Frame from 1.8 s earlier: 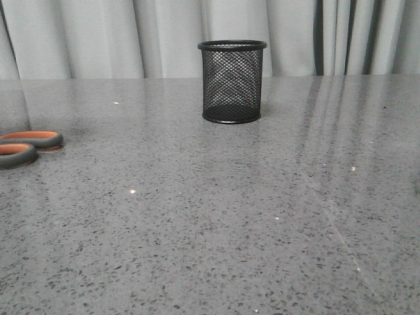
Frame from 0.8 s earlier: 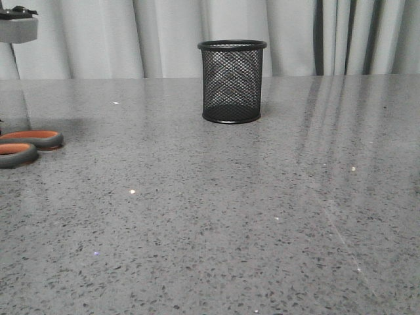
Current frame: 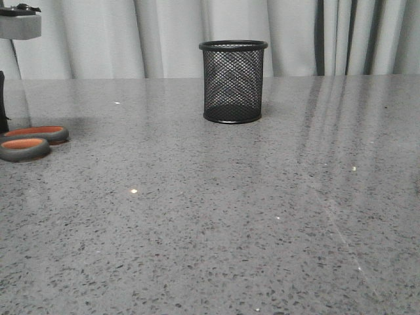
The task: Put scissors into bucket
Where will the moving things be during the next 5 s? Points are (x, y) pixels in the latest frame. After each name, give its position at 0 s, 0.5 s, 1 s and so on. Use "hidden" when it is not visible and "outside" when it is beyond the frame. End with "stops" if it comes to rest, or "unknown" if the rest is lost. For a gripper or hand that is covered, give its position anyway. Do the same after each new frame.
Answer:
scissors with grey and orange handles: (28, 142) (29, 141) (29, 141) (30, 143) (30, 143) (18, 96) (14, 8) hidden hidden hidden hidden

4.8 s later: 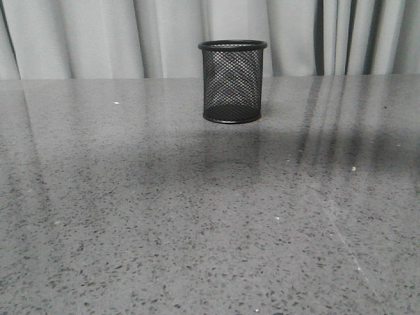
scissors with grey and orange handles: hidden hidden (220, 2) (242, 9) (254, 26) (253, 41) (252, 46) stops

